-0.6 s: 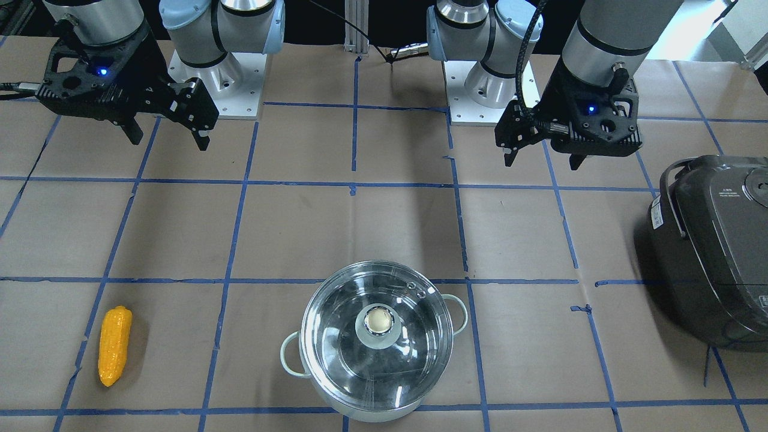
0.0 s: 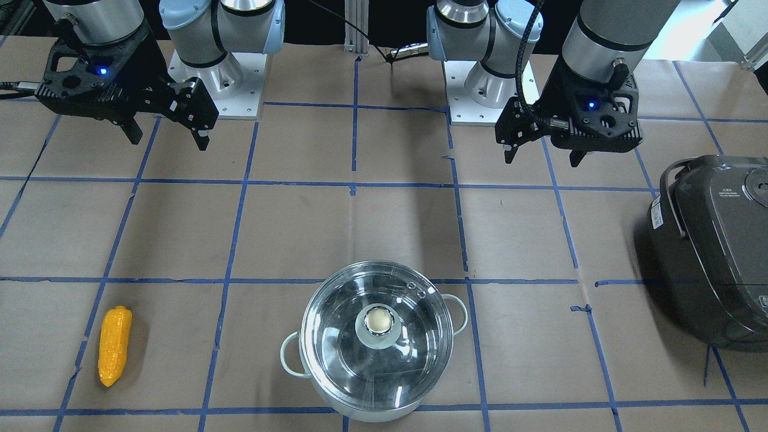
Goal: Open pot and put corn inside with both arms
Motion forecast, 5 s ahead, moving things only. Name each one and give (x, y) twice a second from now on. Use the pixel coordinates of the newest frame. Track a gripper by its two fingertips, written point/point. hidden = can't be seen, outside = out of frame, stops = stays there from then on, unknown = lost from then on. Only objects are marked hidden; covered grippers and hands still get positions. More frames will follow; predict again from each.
yellow corn cob: (114, 346) (114, 346) (114, 346) (114, 346) (114, 346) (114, 346) (167, 354) (223, 362) (279, 371) (346, 366) (373, 354)
glass pot lid with knob: (377, 335) (377, 335) (377, 335) (377, 335) (377, 335) (377, 335) (439, 324) (505, 312) (570, 300) (570, 317) (554, 335)
robot's left gripper: (568, 164)/(509, 161) (569, 174)/(510, 177) (494, 244)/(433, 247) (421, 299)/(362, 303) (409, 318)/(352, 322) (398, 331)/(359, 333) (399, 312)/(368, 314) (486, 283)/(453, 283) (596, 295)/(565, 293) (593, 320)/(566, 318) (574, 328)/(549, 327)
robot's right gripper: (205, 148)/(144, 143) (194, 152)/(131, 145) (148, 204)/(88, 196) (133, 309)/(79, 303) (131, 343)/(81, 345) (140, 336)/(99, 341) (123, 342)/(101, 345) (155, 342)/(130, 345) (279, 349)/(252, 352) (369, 344)/(346, 350) (385, 339)/(363, 345)

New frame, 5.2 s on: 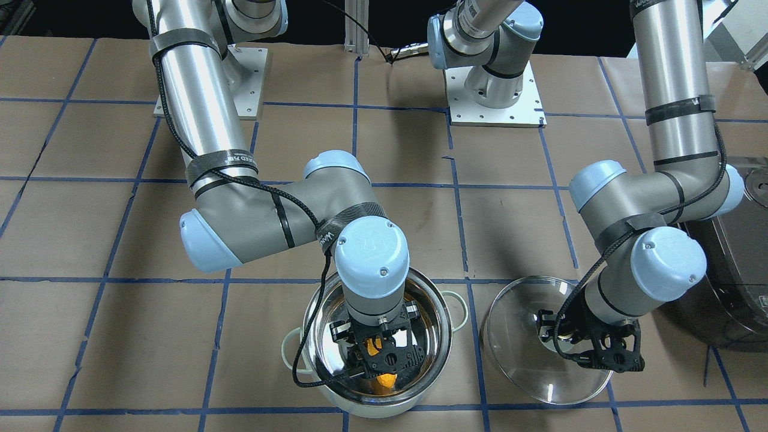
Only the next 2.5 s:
robot's left gripper: (569, 337)/(544, 336) (564, 344)/(538, 342) (579, 319)/(531, 317) (586, 228)/(531, 226) (579, 173)/(521, 170) (563, 168)/(506, 164)
robot's right gripper: (387, 335)/(367, 341) (394, 329)/(356, 340) (358, 308)/(301, 319) (252, 222)/(191, 228) (224, 167)/(164, 169) (222, 162)/(159, 164)

